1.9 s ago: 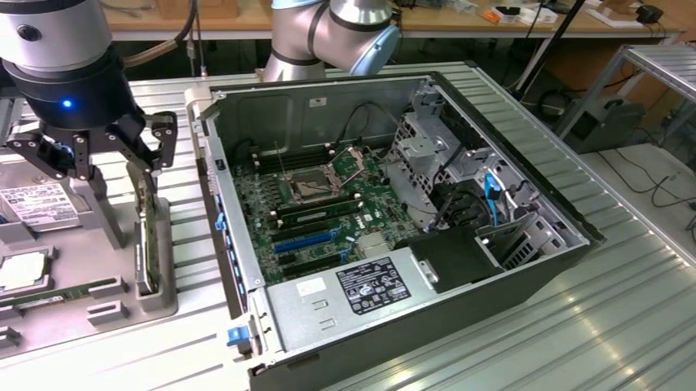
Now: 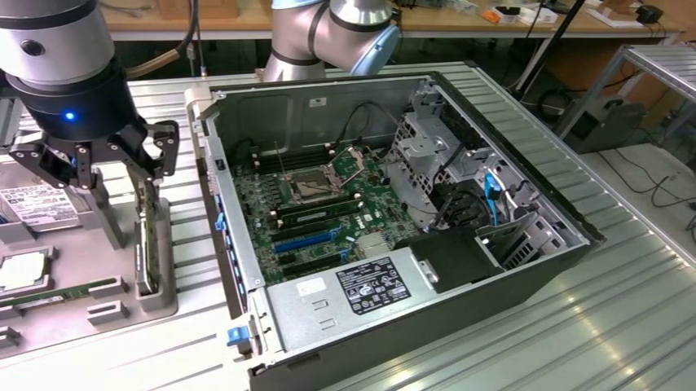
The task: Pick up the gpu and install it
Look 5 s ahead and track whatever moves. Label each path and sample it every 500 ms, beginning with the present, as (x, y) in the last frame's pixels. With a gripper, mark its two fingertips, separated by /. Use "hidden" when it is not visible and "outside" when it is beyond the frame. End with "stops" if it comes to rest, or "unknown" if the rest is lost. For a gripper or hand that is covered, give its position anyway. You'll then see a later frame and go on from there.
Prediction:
gripper: (152, 195)/(106, 201) (153, 197)/(107, 204) (153, 198)/(107, 204) (153, 199)/(107, 205) (154, 202)/(107, 208) (154, 203)/(108, 210) (155, 205)/(109, 212) (155, 207)/(109, 213) stops

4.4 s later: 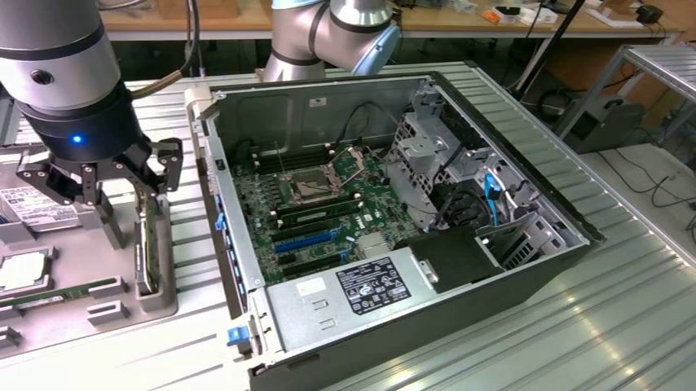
gripper: (156, 209)/(110, 216) (157, 211)/(111, 217) (157, 212)/(112, 219) (157, 213)/(113, 220) (158, 215)/(113, 221) (158, 216)/(114, 223) (159, 217)/(114, 224) (159, 218)/(115, 225) stops

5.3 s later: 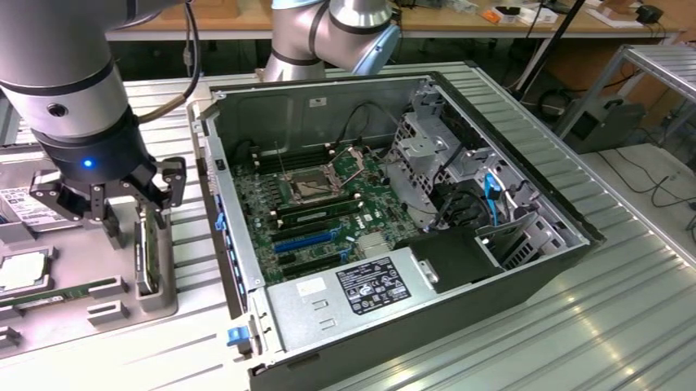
gripper: (160, 223)/(117, 230) (159, 224)/(116, 231) (158, 225)/(115, 232) (159, 226)/(115, 233) (159, 228)/(116, 235) (160, 230)/(117, 237) (161, 232)/(118, 239) stops

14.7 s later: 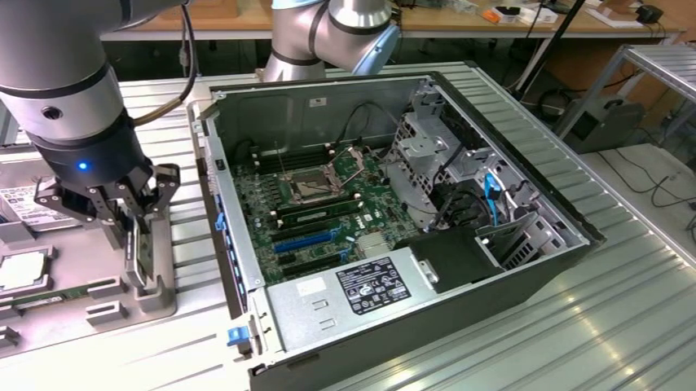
graphics card: (138, 230) (138, 229) (137, 228) (136, 226) (135, 225) (134, 224) (134, 222) (133, 221) (132, 219) stops
gripper: (143, 228)/(128, 230) (143, 227)/(127, 229) (142, 225)/(127, 228) (142, 223)/(126, 226) (141, 222)/(125, 224) (140, 220)/(124, 223) (139, 219)/(123, 221) (139, 217)/(123, 219) (138, 216)/(122, 218) stops

